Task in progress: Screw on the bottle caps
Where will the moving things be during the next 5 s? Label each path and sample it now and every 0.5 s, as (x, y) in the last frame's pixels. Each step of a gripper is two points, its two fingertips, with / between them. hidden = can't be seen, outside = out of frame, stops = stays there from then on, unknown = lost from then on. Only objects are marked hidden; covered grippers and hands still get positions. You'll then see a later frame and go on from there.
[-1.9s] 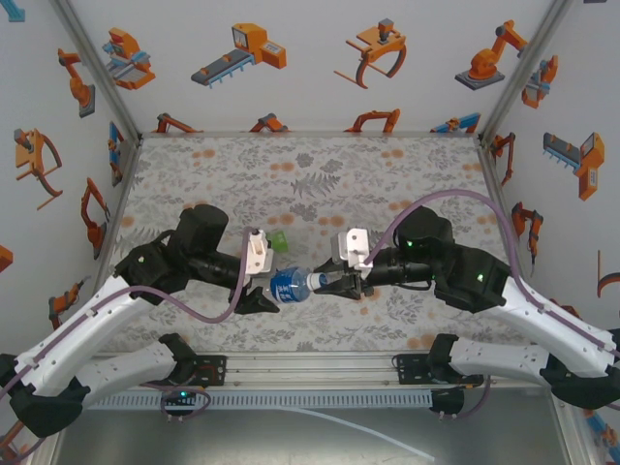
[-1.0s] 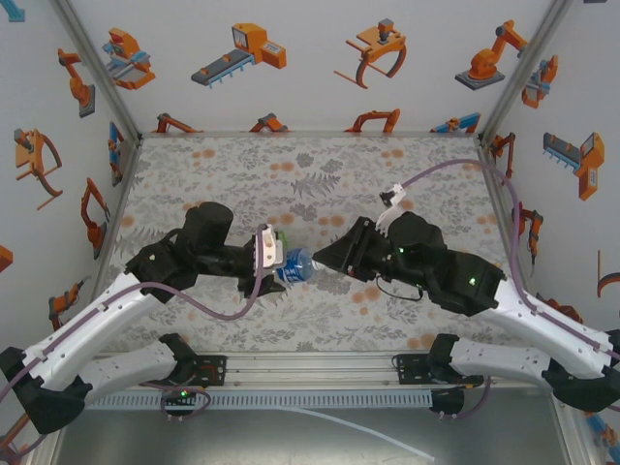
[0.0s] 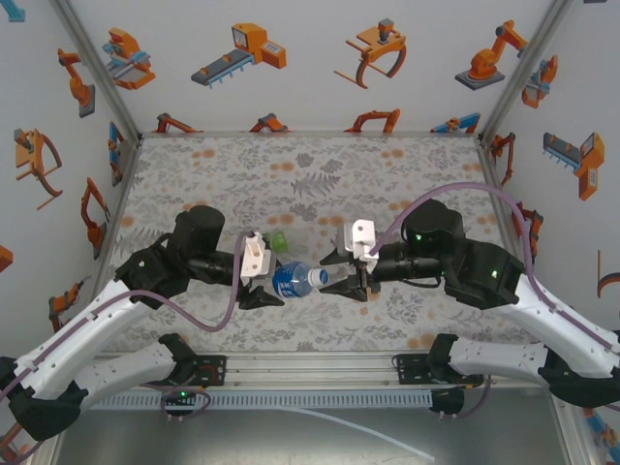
clear bottle with blue label: (290, 280) (290, 280) (291, 281) (289, 272) (295, 264) (299, 268) (303, 276) (312, 257) (328, 243) (352, 204) (357, 189)
blue and white bottle cap: (319, 277) (319, 277) (319, 277) (316, 268) (320, 259) (323, 263) (326, 270) (333, 241) (341, 219) (359, 183) (363, 169)
robot's left gripper: (292, 272)/(289, 298) (292, 273)/(289, 298) (293, 273)/(289, 299) (291, 264)/(290, 289) (298, 254)/(298, 280) (312, 260)/(304, 287) (316, 270)/(305, 298) (323, 255)/(317, 283) (337, 221)/(348, 252) (301, 189)/(324, 228) (250, 176)/(282, 198)
robot's right gripper: (315, 283)/(314, 259) (313, 283)/(312, 262) (310, 279)/(310, 262) (316, 244)/(324, 245) (318, 224)/(330, 223) (333, 268)/(332, 236) (321, 276)/(318, 252) (323, 242)/(326, 224) (333, 194)/(343, 185) (354, 161)/(366, 156) (355, 145)/(365, 142)

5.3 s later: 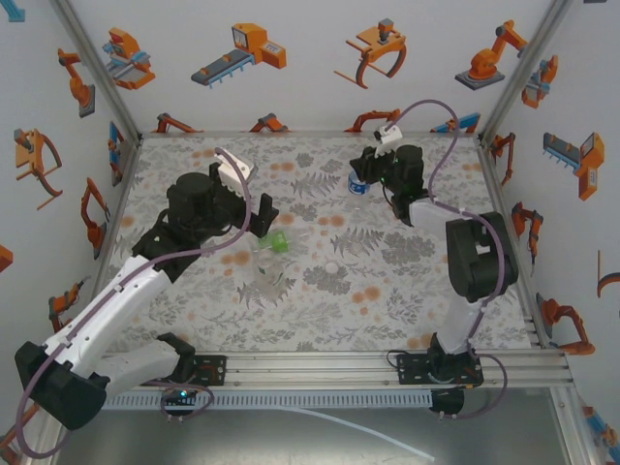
clear bottle with green neck band: (266, 274) (266, 274) (266, 274) (266, 274) (266, 274) (266, 274) (266, 274) (273, 273) (283, 272) (294, 270) (291, 271)
robot's left gripper: (249, 176)/(280, 197) (257, 180)/(287, 201) (255, 180)/(285, 201) (241, 190)/(272, 207) (231, 210)/(261, 224) (213, 228)/(243, 245) (207, 238)/(238, 256) (204, 240)/(235, 257) (215, 242)/(242, 264) (248, 248)/(258, 288) (297, 258)/(291, 303)
robot's right gripper: (355, 149)/(364, 146) (353, 145)/(362, 141) (354, 141)/(370, 134) (343, 166)/(359, 155) (286, 253)/(298, 234) (248, 269)/(263, 248) (238, 264)/(254, 245) (236, 263)/(251, 246) (250, 254)/(266, 236) (280, 270)/(286, 243) (283, 283)/(281, 251)

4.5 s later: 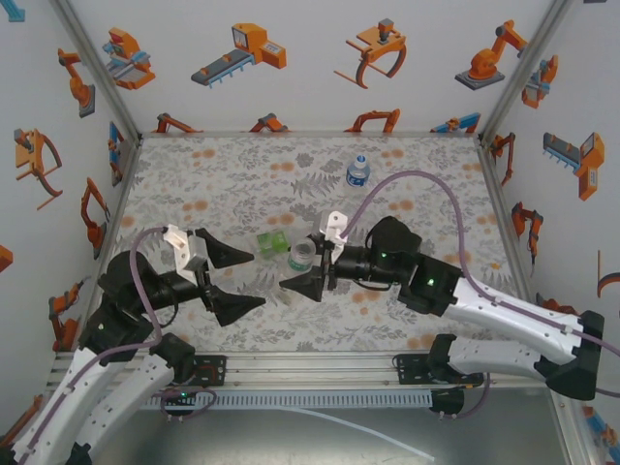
clear bottle with green neck band: (294, 270) (291, 271) (292, 268) (292, 264) (290, 261) (276, 250) (243, 233) (243, 230) (238, 217) stops
robot's left gripper: (248, 248)/(258, 288) (296, 258)/(290, 303) (310, 262)/(302, 302) (308, 267)/(303, 296) (303, 267)/(300, 293) (286, 253)/(291, 277) (240, 237)/(254, 255) (238, 235)/(252, 253) (243, 226)/(253, 241) stops
robot's right gripper: (280, 270)/(286, 243) (283, 283)/(281, 251) (280, 277)/(279, 243) (284, 272)/(284, 239) (285, 270)/(288, 228) (314, 232)/(330, 198) (332, 227)/(353, 213) (330, 241)/(344, 238) (327, 245)/(340, 245) (326, 250)/(339, 249) (325, 251)/(337, 250)

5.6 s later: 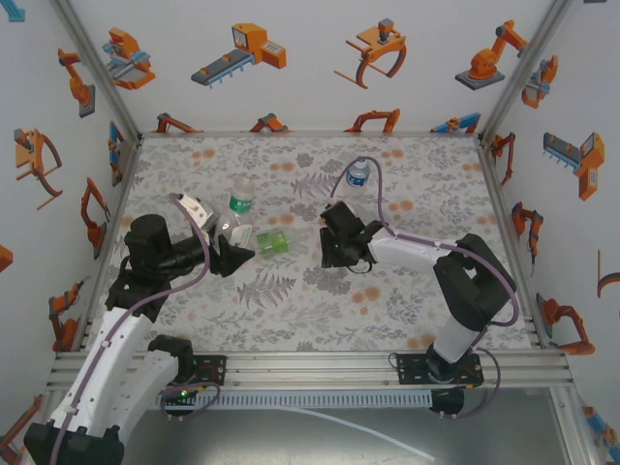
robot's right gripper: (323, 250)/(335, 249) (323, 250)/(338, 249) (324, 250)/(339, 249) (324, 251)/(339, 250) (324, 253)/(339, 252) (325, 250)/(343, 249) (326, 251)/(345, 249) (328, 254)/(345, 252) (328, 254)/(346, 252) stops

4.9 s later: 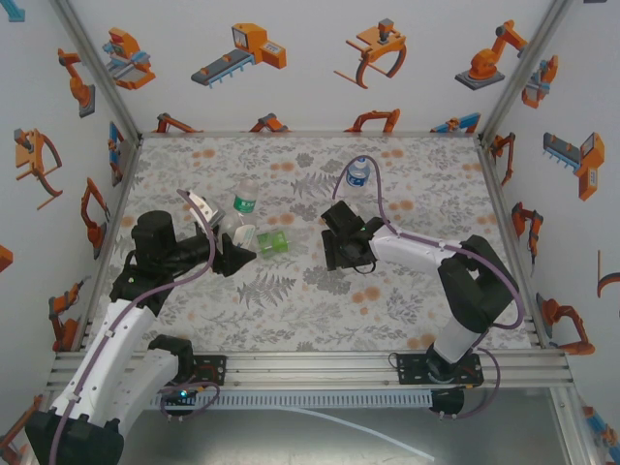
robot's right gripper: (331, 252)/(349, 250) (331, 253)/(350, 250) (332, 253)/(350, 251) (333, 256)/(350, 253) (338, 256)/(346, 255) (337, 260)/(344, 262) (356, 265)/(370, 268) (341, 257)/(358, 256) (338, 265)/(354, 264) stops

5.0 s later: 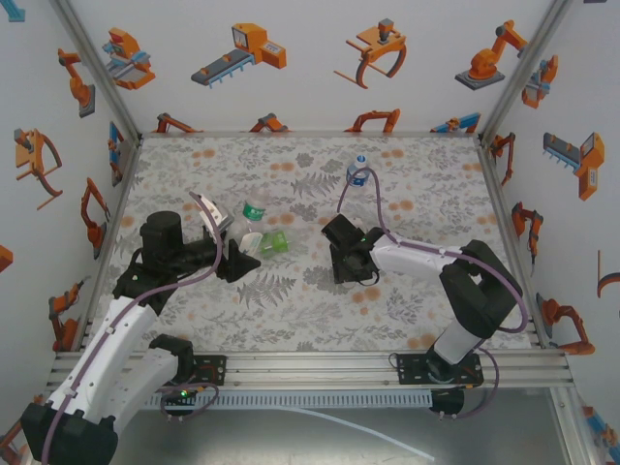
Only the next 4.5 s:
clear bottle with green neck band: (249, 224) (250, 225) (270, 249) (286, 269) (287, 274) (288, 278) (288, 281) (288, 281) (289, 274) (290, 271)
white bottle cap: (344, 281) (344, 281) (339, 263) (334, 250) (330, 259) (326, 268) (323, 271) (322, 272) (321, 264) (321, 258)
robot's left gripper: (249, 235)/(259, 249) (250, 235)/(260, 250) (265, 248)/(272, 266) (287, 272)/(287, 295) (288, 274)/(287, 297) (286, 275)/(286, 298) (285, 278)/(284, 301) (287, 281)/(285, 304) (287, 272)/(288, 294) (282, 268)/(285, 290)
robot's right gripper: (339, 266)/(353, 265) (339, 267)/(352, 265) (331, 243)/(344, 239) (325, 236)/(332, 222) (319, 258)/(321, 240) (316, 270)/(316, 252) (313, 272)/(312, 254) (313, 276)/(311, 257) (312, 249)/(320, 239) (320, 236)/(330, 244)

